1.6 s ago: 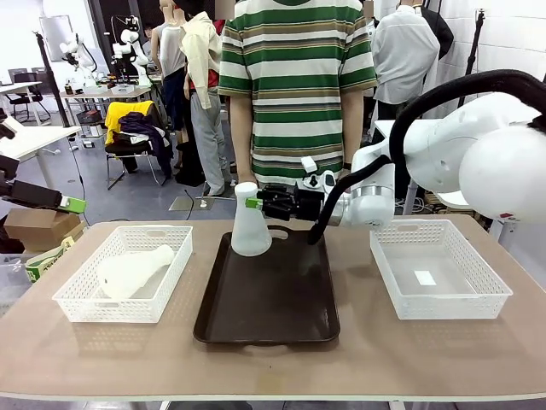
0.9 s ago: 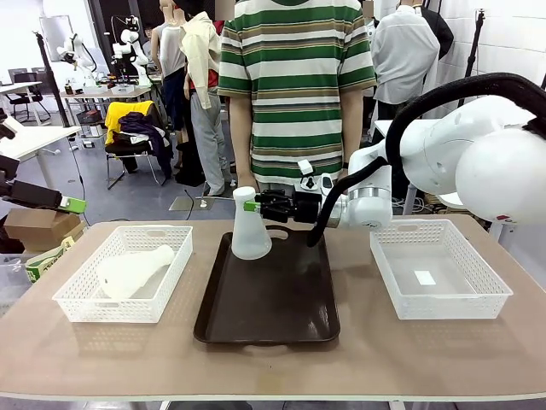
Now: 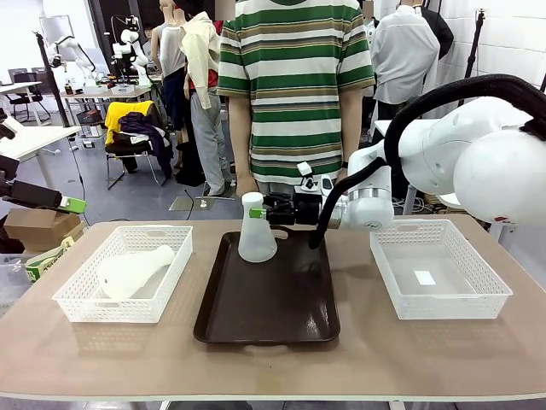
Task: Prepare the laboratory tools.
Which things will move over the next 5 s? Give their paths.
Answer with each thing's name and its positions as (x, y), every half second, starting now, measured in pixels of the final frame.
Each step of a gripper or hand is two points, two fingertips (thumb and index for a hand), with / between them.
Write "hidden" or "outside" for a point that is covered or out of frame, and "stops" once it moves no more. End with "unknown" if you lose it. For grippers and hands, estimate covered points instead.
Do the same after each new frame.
hand on the left: (255, 197)/(248, 203) (254, 197)/(247, 203) (254, 197)/(247, 203) (253, 197)/(247, 203) (253, 197)/(247, 203) (254, 197)/(247, 203) (254, 197)/(247, 203) (254, 197)/(247, 203) (253, 197)/(246, 203) (252, 197)/(245, 203) (202, 185)/(192, 193)
robot's right gripper: (250, 200)/(250, 212) (252, 207)/(251, 217) (253, 207)/(251, 218) (253, 207)/(251, 218) (253, 207)/(251, 218) (258, 207)/(256, 218) (295, 196)/(290, 210) (346, 171)/(337, 185) (389, 196)/(378, 206) (387, 202)/(376, 211) (387, 202)/(376, 211)

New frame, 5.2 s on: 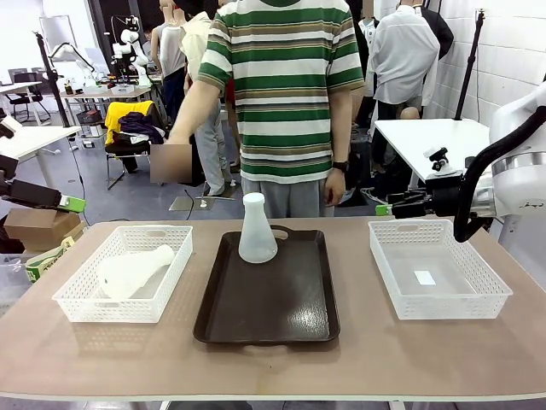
hand on the left: (169, 176)/(157, 185) (162, 199)/(141, 214) (160, 201)/(139, 216) (167, 195)/(148, 209) (175, 189)/(156, 202) (183, 183)/(165, 196) (219, 195)/(209, 202) (246, 199)/(239, 204) stops
hand on the right: (327, 200)/(328, 206) (320, 199)/(322, 205) (320, 201)/(322, 207) (326, 201)/(329, 207) (333, 201)/(335, 207) (340, 202)/(341, 208) (338, 202)/(339, 208) (337, 201)/(338, 207) stops
robot's left gripper: (82, 207)/(70, 206) (82, 207)/(70, 206) (82, 207)/(70, 206) (82, 207)/(70, 206) (92, 205)/(79, 200) (131, 214)/(115, 197) (154, 233)/(139, 212) (160, 252)/(145, 233) (163, 257)/(147, 239) (168, 261)/(152, 244) (170, 265)/(154, 250)

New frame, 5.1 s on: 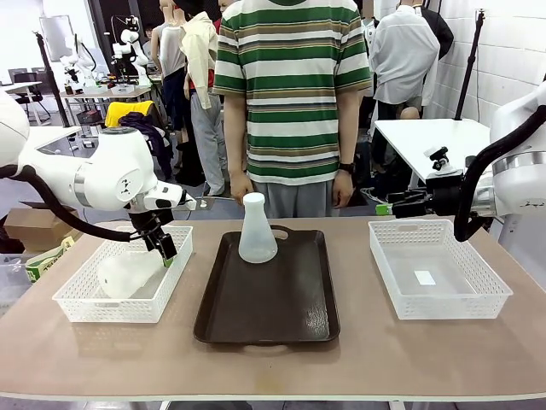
hand on the left: (248, 199)/(242, 205) (252, 198)/(245, 204) (251, 198)/(244, 204) (250, 199)/(243, 205) (248, 199)/(242, 205) (248, 199)/(242, 205) (249, 199)/(243, 205) (246, 200)/(241, 206) (229, 203)/(229, 211) (224, 208)/(226, 217) (229, 206)/(230, 215)
hand on the right: (334, 202)/(334, 208) (336, 202)/(337, 208) (336, 202)/(336, 208) (333, 202)/(334, 208) (332, 202)/(333, 208) (332, 202)/(332, 208) (321, 173)/(323, 181) (299, 177)/(305, 195) (289, 188)/(300, 208) (286, 190)/(298, 209) (294, 183)/(307, 203)

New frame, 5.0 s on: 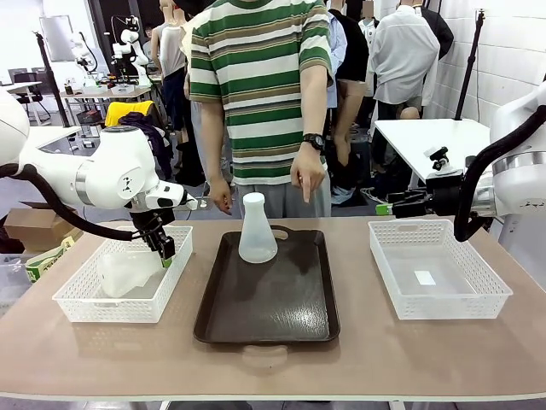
large translucent conical flask: (131, 270) (141, 232) (151, 195) (163, 169) (178, 189) (198, 213) (230, 246) (252, 255) (263, 258) (264, 266) (269, 276)
hand on the left: (229, 206)/(230, 215) (239, 203)/(237, 211) (248, 200)/(244, 207) (256, 197)/(249, 203) stops
hand on the right: (294, 183)/(307, 203) (296, 181)/(307, 201) (299, 179)/(307, 198) (304, 179)/(310, 196) (323, 191)/(327, 199) (335, 198)/(338, 204) (336, 201)/(337, 207) stops
robot's left gripper: (169, 266)/(159, 257) (169, 238)/(159, 229) (177, 181)/(169, 174) (189, 142)/(192, 135) (201, 171)/(209, 165) (205, 179)/(215, 173) (243, 223)/(254, 214) (261, 233)/(268, 220) (269, 237)/(274, 224) (272, 245)/(277, 233) (271, 249)/(276, 234)

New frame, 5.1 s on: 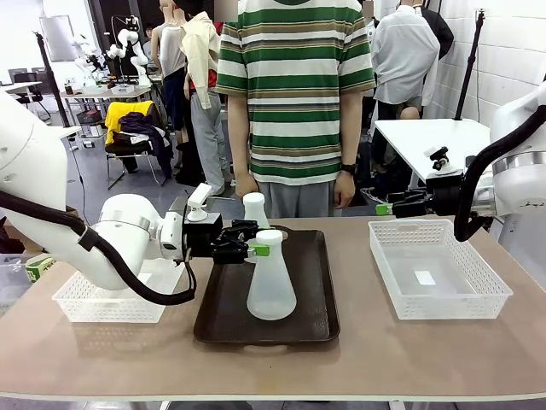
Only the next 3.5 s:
hand on the left: (254, 197)/(247, 203) (256, 197)/(249, 203) (256, 197)/(249, 203) (254, 197)/(247, 203) (251, 199)/(245, 205) (244, 202)/(240, 209) (235, 205)/(235, 214) (232, 206)/(233, 215)
hand on the right: (336, 202)/(337, 208) (337, 201)/(339, 207) (338, 201)/(339, 207) (336, 201)/(338, 207) (333, 201)/(334, 207) (326, 201)/(328, 207) (317, 203)/(319, 209) (312, 203)/(315, 209)
robot's left gripper: (269, 251)/(276, 234) (261, 263)/(272, 242) (254, 268)/(267, 247) (245, 271)/(258, 250) stops

